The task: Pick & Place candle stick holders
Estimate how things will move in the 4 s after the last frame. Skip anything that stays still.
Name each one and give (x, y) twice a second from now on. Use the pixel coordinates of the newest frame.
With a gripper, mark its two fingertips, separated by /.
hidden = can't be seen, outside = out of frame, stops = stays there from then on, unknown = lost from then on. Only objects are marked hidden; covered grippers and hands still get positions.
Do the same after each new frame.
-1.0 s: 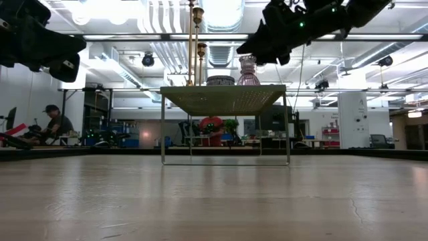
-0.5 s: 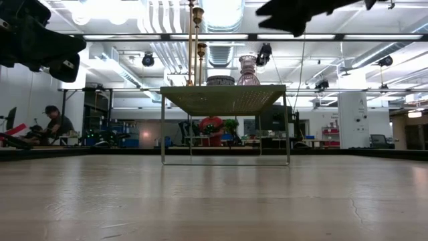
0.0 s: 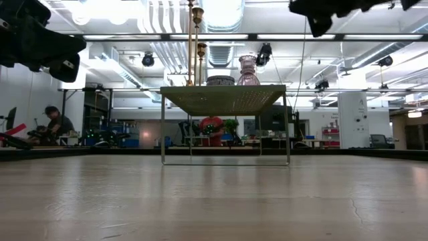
robot's right gripper: (288, 9)/(288, 9) (320, 43)/(320, 43) (336, 42)/(336, 42) (337, 56)/(337, 56) (338, 65)/(338, 65) stops

